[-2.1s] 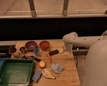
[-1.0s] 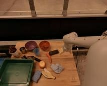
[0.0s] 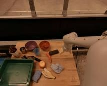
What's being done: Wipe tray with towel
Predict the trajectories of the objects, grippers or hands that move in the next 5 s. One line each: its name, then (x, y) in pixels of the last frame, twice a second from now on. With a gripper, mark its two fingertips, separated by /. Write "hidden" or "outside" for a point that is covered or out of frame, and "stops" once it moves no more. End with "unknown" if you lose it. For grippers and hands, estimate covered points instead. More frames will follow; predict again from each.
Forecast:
crumpled grey towel: (57, 68) (57, 68) (57, 68) (57, 68) (57, 68) (57, 68) (59, 68) (59, 64) (55, 56) (50, 54) (48, 54)
robot's right gripper: (60, 54)/(70, 53) (60, 54)/(70, 53) (55, 58)/(64, 56) (54, 63)/(63, 60) (54, 65)/(63, 63) (56, 66)/(61, 65) (59, 67)/(59, 66) (60, 61)/(60, 61) (55, 54)/(55, 53) (48, 52)/(48, 52) (48, 53)/(48, 52)

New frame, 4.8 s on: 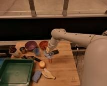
crumpled grey towel: (49, 54) (46, 56) (37, 61) (32, 63) (32, 63) (29, 63) (26, 65) (24, 66) (23, 67) (21, 70) (20, 72)
robot's right gripper: (48, 52)/(48, 52) (46, 54)/(47, 54) (37, 59)/(37, 59) (31, 61)/(32, 61) (31, 61)/(32, 61) (28, 62)/(28, 61) (26, 63)/(26, 62) (23, 65)/(23, 64) (22, 66)/(22, 65) (20, 69)/(20, 68) (17, 73)/(17, 72)

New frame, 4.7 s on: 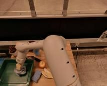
crumpled grey towel: (20, 71) (20, 73) (19, 75) (19, 75) (19, 75) (18, 74) (18, 73) (18, 72) (20, 72) (23, 71) (19, 68)
robot's right gripper: (19, 70)/(19, 69) (17, 74)/(17, 74) (18, 74)/(18, 74) (18, 74)/(18, 74) (18, 74)/(18, 74) (17, 74)/(18, 74) (17, 72)/(17, 71) (16, 71)/(17, 70) (21, 72)/(22, 72) (22, 71)/(22, 70) (18, 67)/(18, 66)

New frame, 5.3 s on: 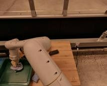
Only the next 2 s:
crumpled grey towel: (17, 67) (15, 71) (15, 76) (22, 73) (26, 66)
robot's right gripper: (16, 66)/(16, 66) (14, 71)/(14, 70) (14, 77)/(14, 76) (22, 72)/(22, 71) (25, 65)/(25, 64)

